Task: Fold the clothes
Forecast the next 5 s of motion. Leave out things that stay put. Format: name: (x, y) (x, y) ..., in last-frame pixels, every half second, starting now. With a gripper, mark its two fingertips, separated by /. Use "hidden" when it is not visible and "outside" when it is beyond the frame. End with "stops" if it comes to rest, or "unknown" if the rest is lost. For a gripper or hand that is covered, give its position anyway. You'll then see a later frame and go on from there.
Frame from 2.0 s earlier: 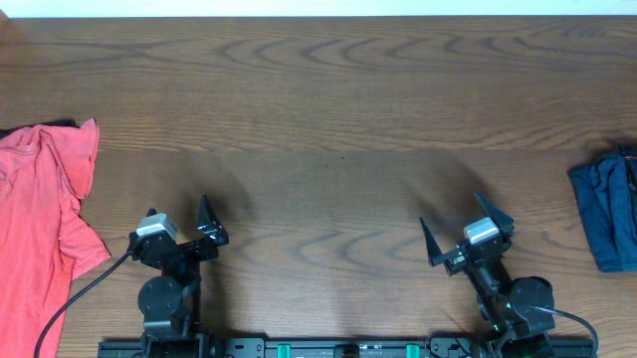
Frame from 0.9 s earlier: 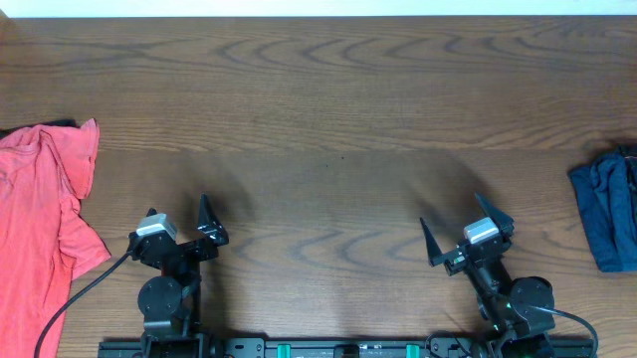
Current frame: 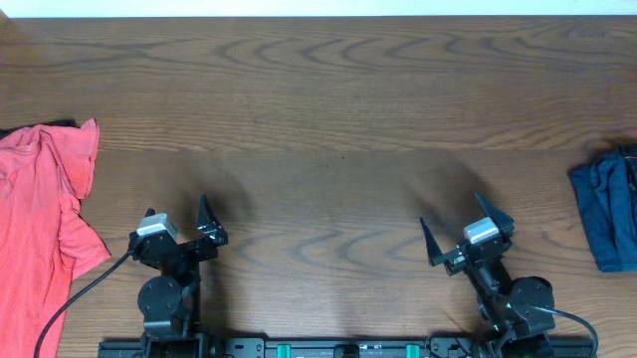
red t-shirt: (38, 229) (38, 229) (38, 229) (38, 229) (38, 229) (38, 229) (38, 229) (38, 230) (46, 233) (84, 228) (150, 190)
black garment: (20, 194) (20, 194) (20, 194) (20, 194) (20, 194) (20, 194) (20, 194) (20, 194) (25, 196) (52, 207) (117, 179)
robot's left gripper: (155, 209)/(204, 196) (163, 207)/(212, 197) (158, 187)/(212, 180) (163, 165)/(216, 155) (173, 145)/(219, 135) (35, 133)/(78, 105) (27, 176)/(68, 149) (53, 191)/(75, 176) (70, 190)/(71, 189) (134, 121)/(134, 121) (211, 62)/(212, 62)
robot's right gripper: (423, 218)/(473, 195) (423, 218)/(473, 195) (431, 181)/(488, 156) (417, 142)/(467, 118) (392, 159)/(432, 141) (390, 160)/(431, 142) (395, 159)/(427, 145) (398, 161)/(425, 149) (399, 162)/(424, 151) (409, 143)/(419, 139) (421, 135)/(430, 133)

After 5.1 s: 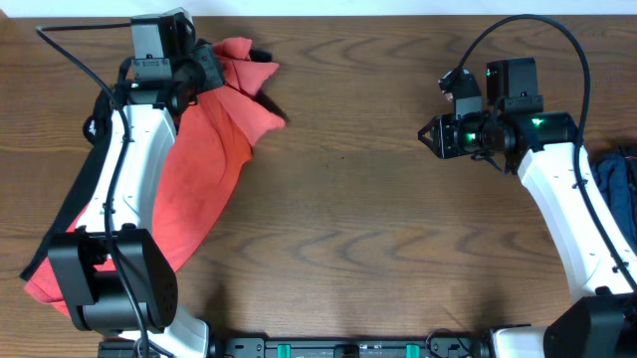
red t-shirt: (164, 181) (159, 179) (176, 187) (192, 196) (202, 201) (202, 201) (202, 201) (202, 201) (202, 201) (244, 194) (309, 184)
robot's left gripper: (210, 62)/(211, 62) (222, 32)/(224, 31) (319, 93)/(322, 93) (273, 81)/(318, 95) (188, 89)/(231, 95) (170, 113)/(212, 113) (114, 132)/(156, 121) (56, 84)/(112, 64) (66, 131)/(124, 107) (81, 130)/(135, 106) (111, 117)/(167, 101)
robot's right gripper: (420, 135)/(429, 133) (428, 132)/(436, 131) (441, 128)/(446, 128) (445, 132)/(449, 132) (444, 133)/(449, 133) (444, 135)/(449, 135) (442, 133)/(452, 133) (365, 122)/(393, 111) (344, 145)/(358, 141) (373, 117)/(373, 117) (449, 112)/(449, 112)

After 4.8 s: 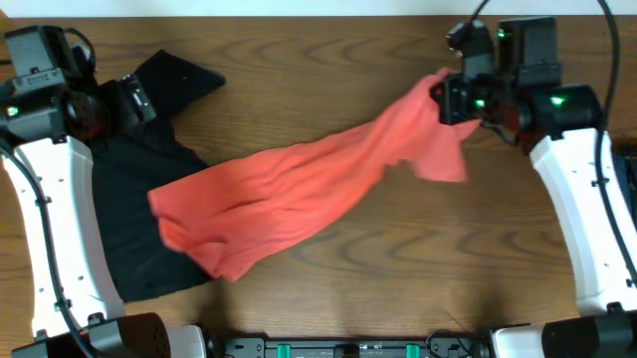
red t-shirt: (307, 183) (313, 186) (351, 184) (351, 184) (351, 184) (351, 184) (351, 184) (351, 184) (351, 184) (354, 184) (356, 186)
robot's left gripper: (93, 126)/(147, 103) (134, 122)/(188, 113) (148, 141)/(195, 135) (136, 169)/(181, 164) (91, 171)/(137, 158) (65, 152)/(114, 134) (150, 140)/(191, 126) (174, 187)/(221, 175) (218, 238)/(250, 225) (237, 250)/(265, 236) (251, 241)/(253, 241)
robot's right gripper: (437, 95)/(437, 95) (479, 117)/(479, 117) (508, 129)/(508, 129) (505, 132)/(509, 133) (529, 135)/(533, 136) (502, 135)/(527, 142) (488, 137)/(509, 143) (470, 149)/(497, 155) (470, 149)/(499, 154) (464, 149)/(493, 154) (464, 148)/(492, 153)

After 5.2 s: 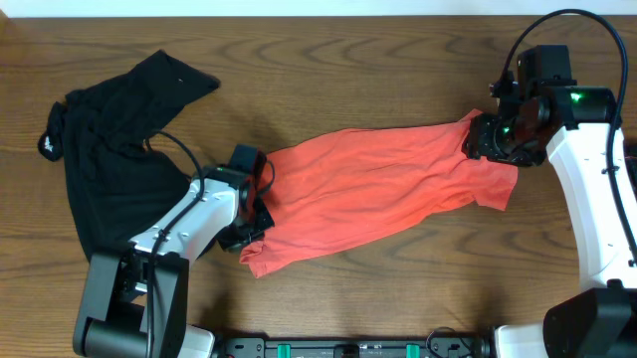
red t-shirt: (356, 187) (357, 187) (360, 185) (366, 181) (360, 187) (354, 189) (335, 185) (326, 172) (323, 162) (320, 163) (325, 163)
robot's left gripper: (249, 239)/(254, 236) (241, 245)/(255, 240) (247, 248)/(248, 247) (246, 198)/(250, 198) (247, 198)/(249, 198) (248, 206)/(249, 206) (239, 115)/(240, 114) (221, 54)/(222, 54) (214, 52)/(216, 52) (214, 57)/(215, 57) (204, 62)/(205, 62)
robot's right gripper: (464, 148)/(492, 153) (464, 147)/(493, 152) (464, 147)/(493, 151) (464, 147)/(492, 152) (464, 147)/(492, 152) (465, 153)/(492, 158) (462, 200)/(486, 205) (460, 204)/(483, 210) (455, 199)/(476, 206) (455, 203)/(457, 203) (478, 154)/(478, 154)

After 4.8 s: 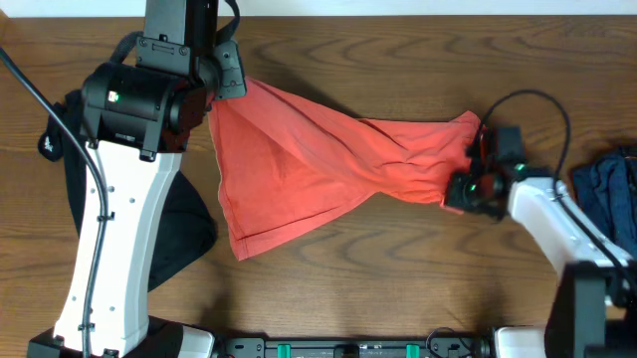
red t-shirt: (318, 164) (338, 162) (333, 176) (348, 189) (368, 104) (428, 0) (405, 46) (382, 91) (371, 148) (372, 168) (373, 160)
robot's left gripper: (210, 61)/(212, 61) (196, 63)/(197, 63) (151, 88)/(153, 88) (172, 75)/(174, 75) outside outside (216, 66)/(217, 66) (208, 118)/(209, 118) (194, 202)/(195, 201) (200, 229)/(201, 228) (213, 186)/(214, 186)
robot's right gripper: (454, 195)/(454, 195) (549, 134)/(549, 134) (586, 172)/(586, 172) (575, 120)/(575, 120) outside outside (498, 55)/(498, 55) (509, 108)/(509, 108) (526, 217)/(526, 217) (523, 220)/(523, 220) (506, 193)/(506, 193)

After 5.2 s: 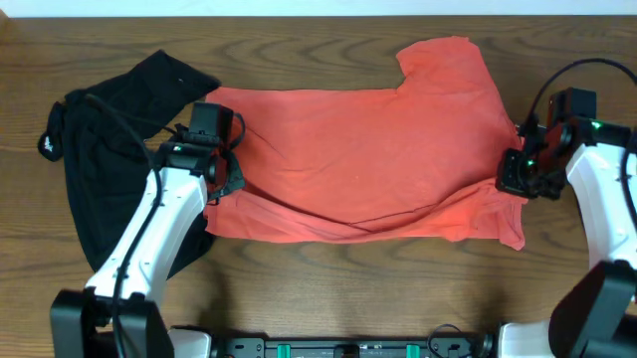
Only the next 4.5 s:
robot's left gripper: (215, 181)/(216, 181) (202, 164)/(203, 164) (201, 152)/(202, 152) (203, 155)/(204, 154) (194, 155)/(212, 147) (175, 164)/(223, 154) (181, 71)/(235, 70) (209, 79)/(253, 81) (208, 92)/(249, 92) (209, 95)/(249, 94)
robot's right gripper: (502, 185)/(502, 185) (514, 181)/(514, 181) (512, 169)/(512, 169) (509, 168)/(509, 168) (499, 165)/(513, 170) (504, 153)/(528, 162) (492, 101)/(528, 101) (493, 102)/(526, 101) (496, 105)/(528, 105) (494, 109)/(524, 108)

